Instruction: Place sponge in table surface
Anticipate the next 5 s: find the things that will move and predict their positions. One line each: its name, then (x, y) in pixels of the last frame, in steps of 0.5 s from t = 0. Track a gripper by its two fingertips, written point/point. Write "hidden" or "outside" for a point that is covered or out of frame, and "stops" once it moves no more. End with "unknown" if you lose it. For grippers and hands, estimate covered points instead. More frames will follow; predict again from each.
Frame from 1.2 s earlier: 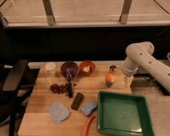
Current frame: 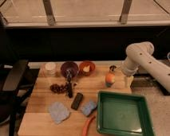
green plastic tray: (124, 115) (124, 115) (124, 115) (124, 115) (124, 115) (124, 115) (124, 115) (124, 115) (127, 115) stops
robot's right gripper: (126, 88)/(115, 73) (126, 88)/(115, 73) (126, 88)/(115, 73) (121, 88)/(109, 74) (106, 88)/(90, 78) (103, 89)/(87, 79) (100, 94)/(84, 85) (91, 107)/(77, 95) (95, 110)/(84, 96) (95, 114)/(86, 100) (92, 111)/(88, 105)

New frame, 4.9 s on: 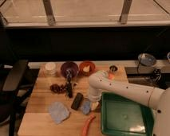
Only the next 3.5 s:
blue sponge: (86, 107) (86, 108) (86, 108) (86, 103) (87, 98) (87, 91) (89, 84) (93, 82)
robot's right gripper: (93, 112)/(87, 104) (90, 108)/(89, 107) (90, 108)/(90, 107) (91, 101)/(91, 100) (92, 101)/(91, 100) (90, 90)/(89, 89) (93, 87)/(88, 80) (100, 88)/(92, 75)

